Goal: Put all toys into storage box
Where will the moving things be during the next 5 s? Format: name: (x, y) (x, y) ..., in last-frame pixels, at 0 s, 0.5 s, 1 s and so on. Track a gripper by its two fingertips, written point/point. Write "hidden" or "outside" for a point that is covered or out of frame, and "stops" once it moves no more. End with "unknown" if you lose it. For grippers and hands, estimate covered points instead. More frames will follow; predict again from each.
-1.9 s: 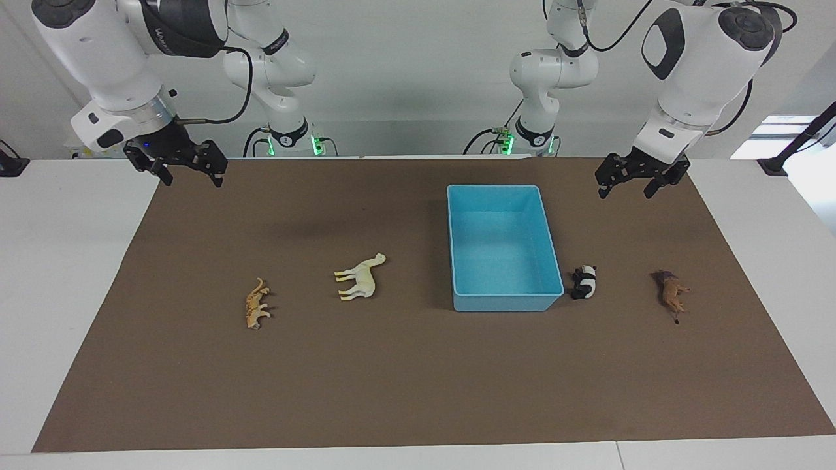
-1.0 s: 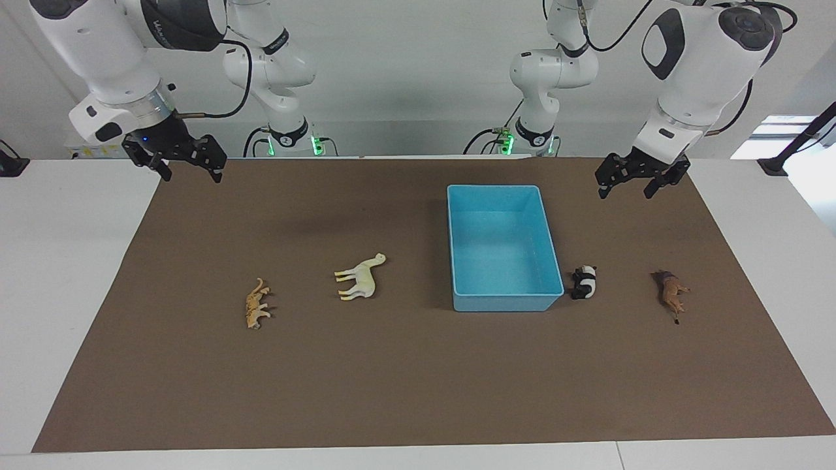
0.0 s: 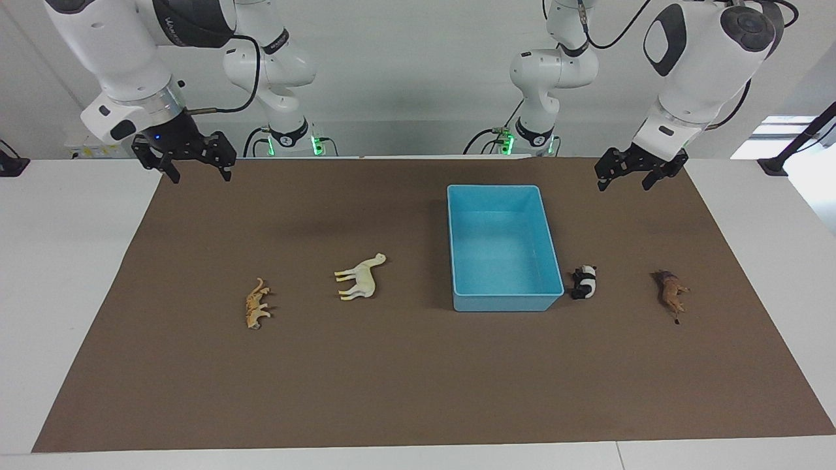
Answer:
orange toy tiger: (257, 304) (257, 304) (257, 304) (257, 304) (257, 304) (257, 306) (258, 306) (251, 300) (290, 251) (371, 206) (469, 190)
black and white toy panda: (584, 282) (584, 282) (584, 282) (584, 282) (584, 282) (584, 282) (586, 278) (567, 249) (541, 248) (526, 247) (526, 247)
robot's left gripper: (609, 192)/(649, 189) (605, 237)/(643, 234) (599, 267)/(638, 269) (585, 274)/(622, 276) (573, 277)/(609, 280) (579, 282)/(599, 281) (593, 276)/(612, 274) (562, 246)/(580, 240) (520, 235)/(547, 225) (587, 239)/(623, 230) (649, 262)/(686, 255)
robot's right gripper: (185, 191)/(232, 188) (214, 265)/(256, 261) (224, 293)/(265, 288) (232, 308)/(271, 302) (239, 315)/(277, 308) (248, 316)/(270, 312) (254, 316)/(265, 313) (246, 309)/(258, 307) (247, 257)/(261, 255) (362, 210)/(375, 209) (465, 194)/(476, 192)

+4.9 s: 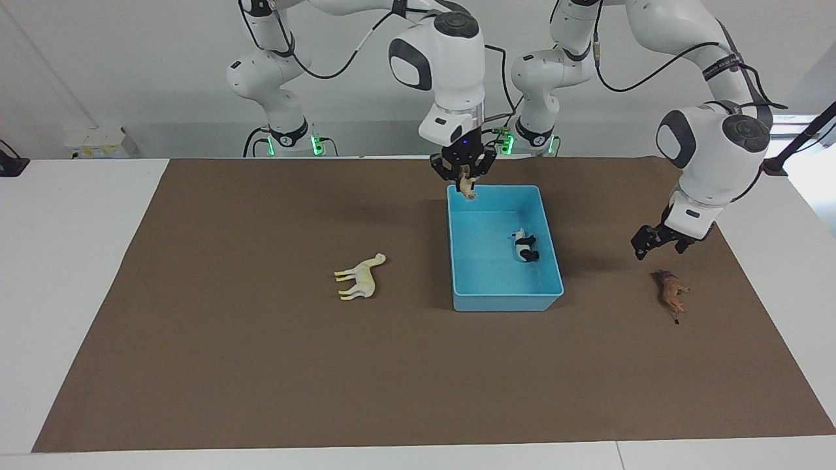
orange toy tiger: (466, 185) (487, 216) (479, 236) stops
cream toy llama: (362, 278) (362, 278) (362, 278) (362, 278) (362, 278) (361, 279) (359, 282) (357, 285) (369, 267) (442, 229) (474, 229)
brown toy lion: (671, 292) (671, 292) (671, 292) (671, 292) (665, 281) (622, 260) (547, 242) (511, 243) stops
robot's left gripper: (644, 257)/(681, 250) (663, 285)/(699, 279) (663, 287)/(700, 282) (659, 284)/(682, 279) (664, 282)/(680, 278) (614, 246)/(630, 240) (521, 229)/(535, 221) (521, 217)/(548, 200) (572, 181)/(609, 170) (602, 164)/(642, 158) (606, 172)/(646, 165)
robot's right gripper: (460, 191)/(471, 189) (478, 222)/(490, 220) (450, 212)/(487, 216) (366, 258)/(406, 262) (339, 280)/(376, 277) (339, 282)/(375, 278) (342, 286)/(377, 281) (352, 290)/(369, 287) (356, 280)/(372, 278) (457, 217)/(475, 215) (467, 218)/(499, 217)

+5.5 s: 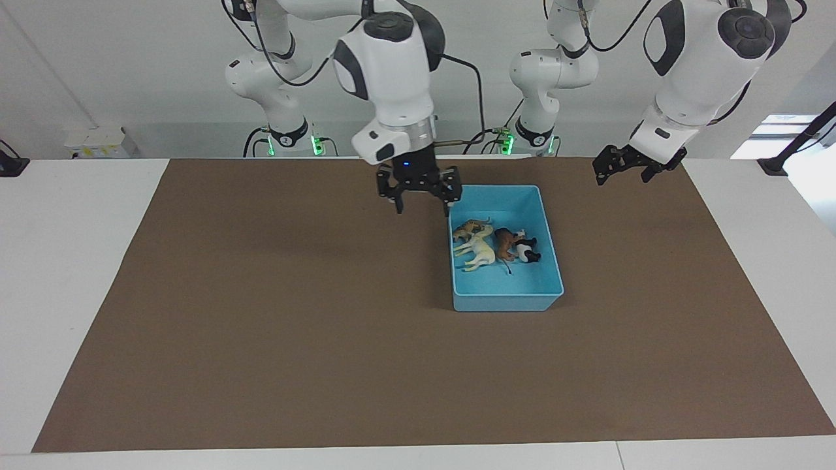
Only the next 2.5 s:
robot's left gripper: (603, 180)/(645, 177) (610, 176)/(653, 176) (608, 178)/(651, 178) (610, 177)/(654, 177) (610, 194)/(654, 194) (607, 193)/(649, 195)
robot's right gripper: (375, 217)/(419, 218) (221, 244)/(271, 240) (168, 186)/(217, 181) (167, 175)/(217, 174) stops

